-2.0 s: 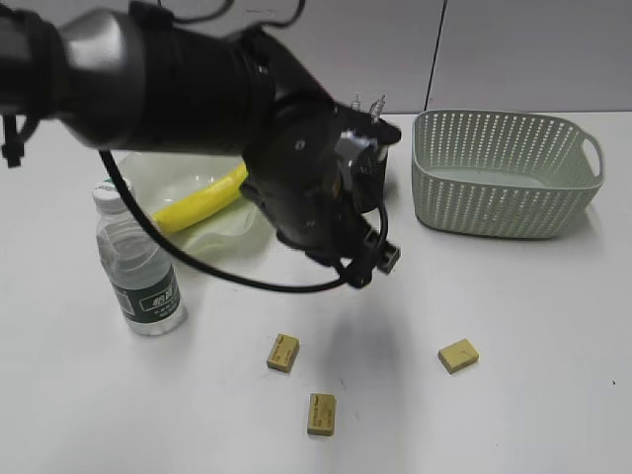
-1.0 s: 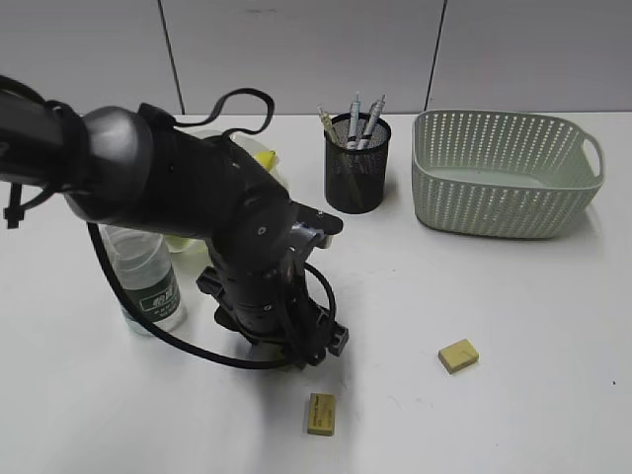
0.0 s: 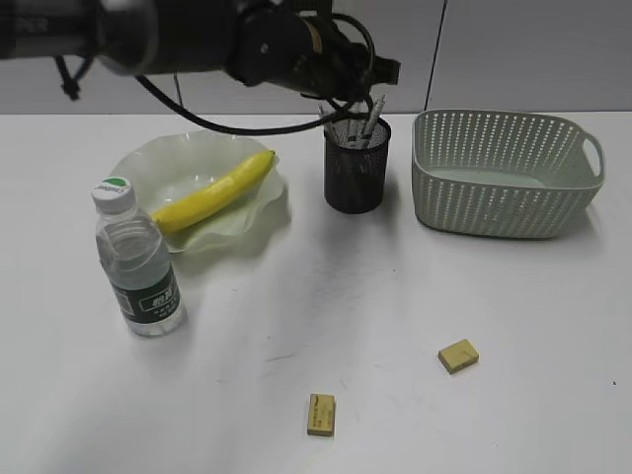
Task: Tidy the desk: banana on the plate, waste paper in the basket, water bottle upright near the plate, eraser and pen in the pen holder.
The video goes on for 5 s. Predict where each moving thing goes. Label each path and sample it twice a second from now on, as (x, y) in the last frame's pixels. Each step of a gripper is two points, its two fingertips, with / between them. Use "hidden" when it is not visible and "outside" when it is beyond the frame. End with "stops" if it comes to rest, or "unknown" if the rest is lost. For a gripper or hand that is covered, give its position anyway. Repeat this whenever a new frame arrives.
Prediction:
yellow eraser: (458, 355) (458, 355) (458, 355) (458, 355) (458, 355) (457, 351) (437, 293) (361, 90) (361, 184) (361, 184) hidden
robot's left gripper: (380, 120)/(400, 122) (341, 67)/(379, 73) outside/(26, 235) outside outside outside outside outside outside outside/(11, 185) (312, 275)/(343, 310)
robot's right gripper: outside outside outside outside (460, 394)/(509, 369) (404, 425)/(446, 402) (367, 302)/(391, 291) (287, 140)/(309, 130) (342, 164)/(382, 145) outside outside

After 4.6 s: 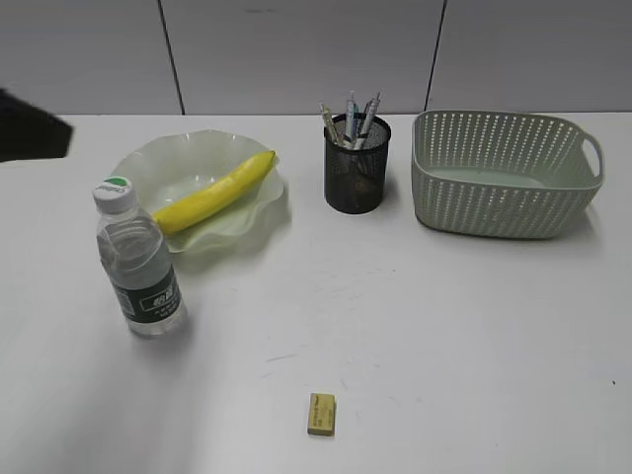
yellow eraser: (322, 415) (322, 415) (325, 417) (334, 356) (348, 197) hidden hidden hidden hidden hidden hidden
robot's left gripper: (91, 153)/(113, 167) (340, 335)/(376, 377) (321, 425)/(358, 464) (351, 451)/(359, 458) (386, 141)/(395, 145) (397, 110)/(420, 120) (343, 41)/(382, 54) (79, 80)/(125, 106) outside stops

